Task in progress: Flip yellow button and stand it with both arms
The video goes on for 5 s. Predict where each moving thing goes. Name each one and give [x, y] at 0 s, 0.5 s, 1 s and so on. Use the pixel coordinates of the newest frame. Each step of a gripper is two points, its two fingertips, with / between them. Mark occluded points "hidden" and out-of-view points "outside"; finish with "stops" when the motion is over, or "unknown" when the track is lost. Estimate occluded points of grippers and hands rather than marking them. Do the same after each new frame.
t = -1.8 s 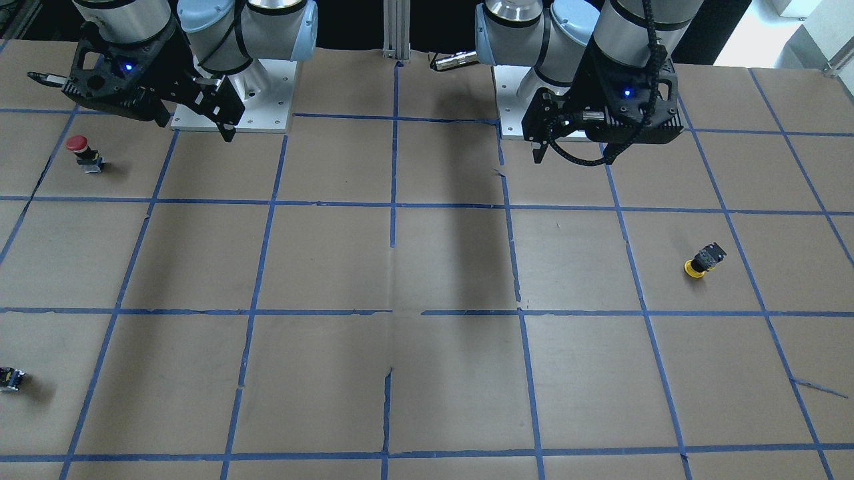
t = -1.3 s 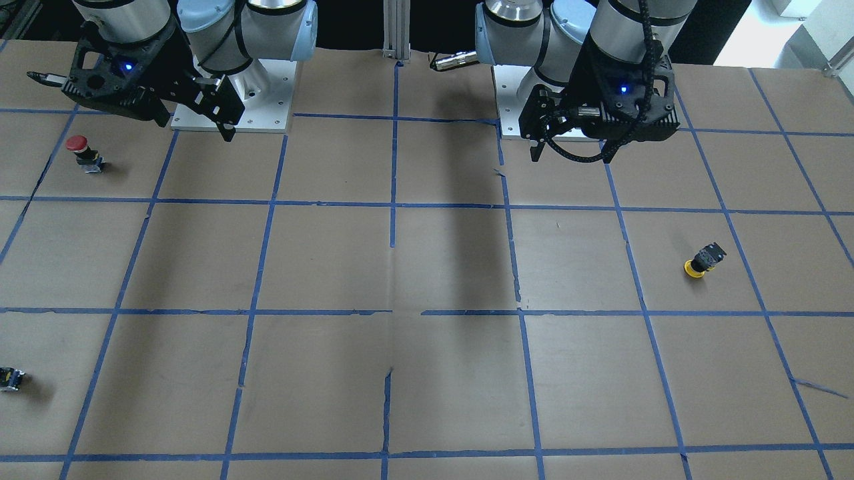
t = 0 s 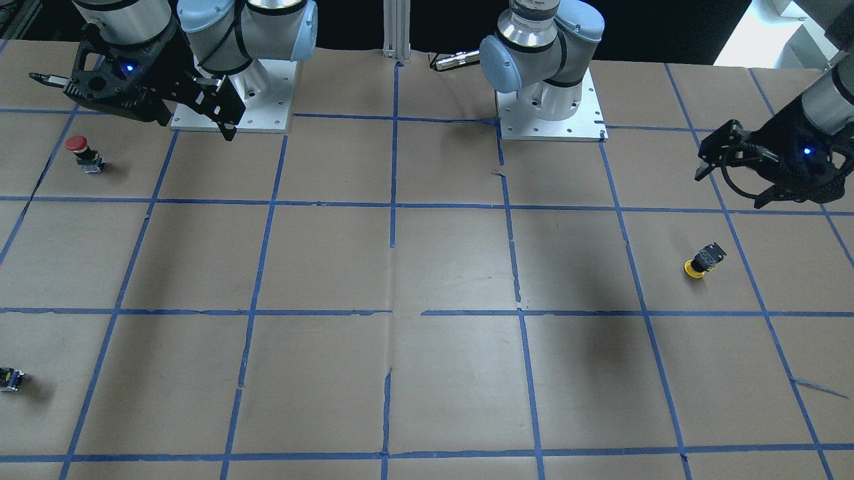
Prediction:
yellow push button: [705, 260] [705, 260] [705, 260] [705, 260] [705, 260] [704, 259] [703, 259] [689, 248] [665, 233] [599, 207] [516, 154]
robot's left gripper: [765, 217]/[714, 188] [778, 260]/[737, 223] [748, 263]/[712, 229] [738, 263]/[704, 231] [729, 265]/[696, 233] [727, 264]/[697, 234] [719, 257]/[704, 242] [720, 255]/[705, 241] [688, 234]/[673, 218] [624, 208]/[610, 190] [527, 154]/[516, 132]
robot's right gripper: [230, 135]/[171, 121] [229, 135]/[171, 121] [230, 135]/[171, 122] [229, 135]/[170, 122] [229, 136]/[170, 122] [229, 136]/[170, 123] [229, 136]/[169, 123] [229, 136]/[170, 122] [230, 135]/[171, 122] [225, 135]/[167, 120] [238, 121]/[193, 107]

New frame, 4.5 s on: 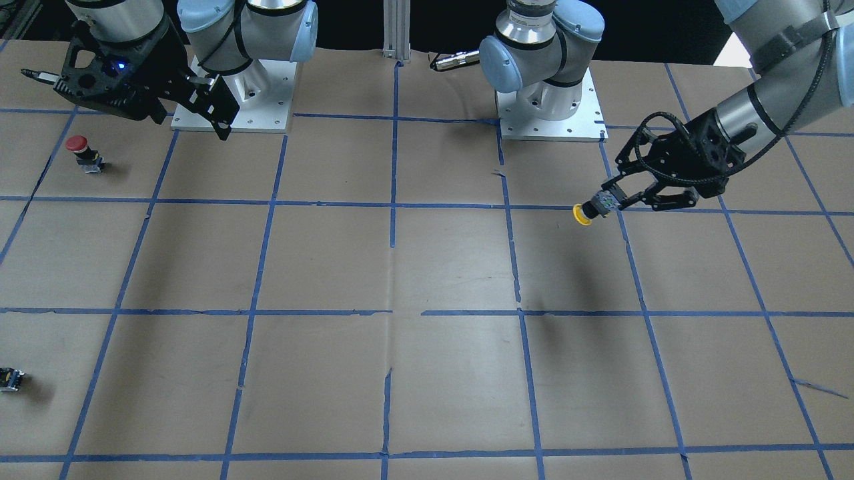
yellow push button: [598, 207] [514, 153] [430, 100] [346, 47] [322, 34] [313, 23] [308, 12] [306, 6] stops
robot's left gripper: [623, 207]/[608, 189] [525, 153]/[514, 131] [418, 100]/[413, 70] [363, 62]/[363, 27] [341, 53]/[342, 18] [331, 41]/[332, 5] [327, 21]/outside [327, 17]/outside stops
robot's right gripper: [225, 135]/[167, 120] [239, 120]/[194, 107] [267, 110]/[246, 89] [266, 109]/[267, 79] [242, 104]/[258, 66] [231, 82]/[255, 34] [241, 44]/outside [250, 19]/outside [255, 13]/outside [255, 19]/outside [262, 19]/outside

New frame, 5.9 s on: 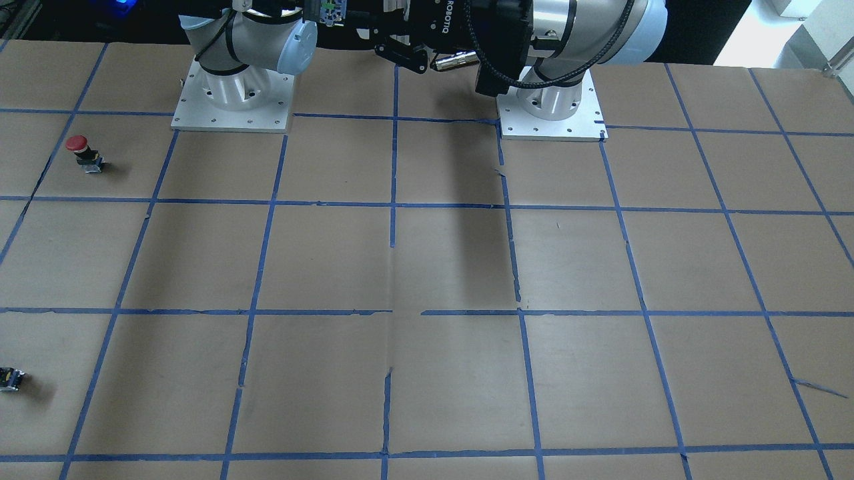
yellow push button: [306, 5] [292, 23] [278, 41] [259, 58] [218, 69] [173, 97] [128, 129] [82, 161] [65, 195] [48, 229] [49, 235]
robot's left gripper: [329, 19]/outside [343, 42]/outside [375, 65]/outside [378, 36]/outside [377, 41]/outside [387, 67]/outside [445, 123]/[399, 73] [525, 157]/[464, 138] [581, 163]/[515, 156] [596, 162]/[530, 156] [602, 161]/[536, 155]
robot's right gripper: [282, 7]/outside [280, 7]/outside [271, 30]/[280, 9] [252, 63]/[250, 51] [219, 68]/[202, 64] [175, 82]/[150, 89] [138, 125]/[114, 138] [95, 147]/[74, 163] [64, 176]/[47, 194] [54, 211]/[42, 230] [56, 220]/[44, 239]

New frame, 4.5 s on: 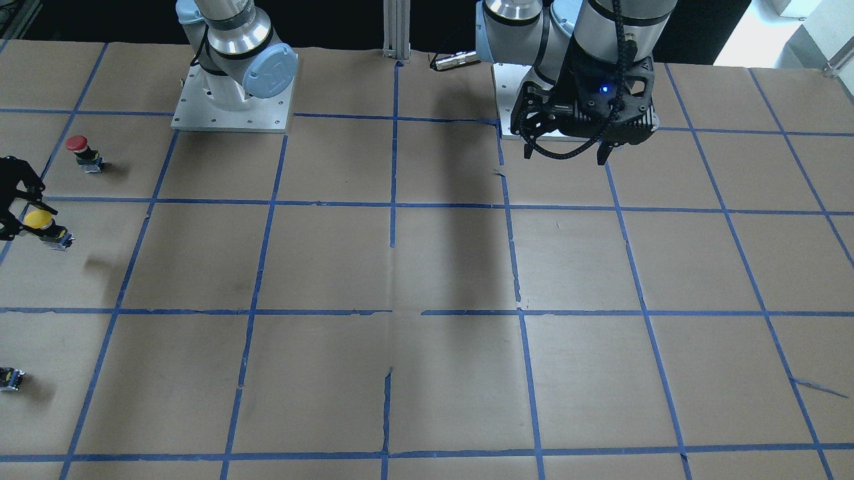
robot's left gripper: [596, 162]/[530, 156] [602, 161]/[536, 155] [609, 161]/[543, 156] [607, 161]/[541, 156] [606, 162]/[540, 156] [600, 161]/[534, 154] [602, 157]/[535, 150] [610, 147]/[542, 140] [610, 149]/[541, 142] [608, 150]/[540, 143] [610, 143]/[542, 135]
robot's right gripper: [54, 211]/[42, 230] [56, 220]/[45, 239] [56, 226]/[45, 245] [59, 226]/[48, 246] [62, 219]/[40, 255] [51, 204]/[21, 247] [68, 160]/[21, 196] [152, 141]/[93, 156] [230, 134]/[173, 131] [256, 107]/[196, 100] [244, 117]/[187, 108]

